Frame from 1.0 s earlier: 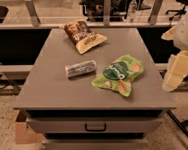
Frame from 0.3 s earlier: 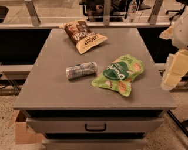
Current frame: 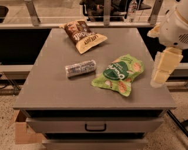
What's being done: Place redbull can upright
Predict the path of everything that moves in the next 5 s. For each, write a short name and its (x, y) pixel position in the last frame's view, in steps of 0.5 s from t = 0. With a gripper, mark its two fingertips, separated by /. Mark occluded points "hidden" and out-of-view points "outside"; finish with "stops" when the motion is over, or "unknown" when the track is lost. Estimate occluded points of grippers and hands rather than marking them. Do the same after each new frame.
silver Red Bull can: (80, 69) (81, 70) (81, 69) (82, 71) (82, 71) (81, 70) (81, 70) (82, 67) (88, 57) (86, 46) (76, 38)
robot gripper with yellow fingers: (155, 85)/(148, 35) (130, 82)/(123, 35) (107, 79)/(102, 37) (92, 81)/(89, 41) (83, 82)/(80, 46) (83, 83)/(79, 50) (81, 80)/(79, 62) (82, 75)/(81, 62) (88, 64)/(87, 53) (86, 54)/(86, 43) (76, 47)/(76, 35)

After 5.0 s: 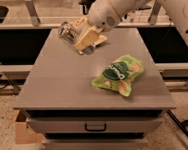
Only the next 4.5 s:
silver Red Bull can: (76, 38) (66, 46) (59, 47) (53, 48) (49, 53) (46, 57) (45, 60) (48, 61) stops
robot gripper with yellow fingers: (76, 47)/(76, 35) (64, 54)/(65, 42) (57, 54)/(58, 43) (51, 54)/(52, 44) (47, 59)/(48, 48) (44, 62)/(45, 52) (43, 65)/(44, 54) (46, 67)/(45, 51) (60, 70)/(49, 42) (80, 55)/(73, 26)

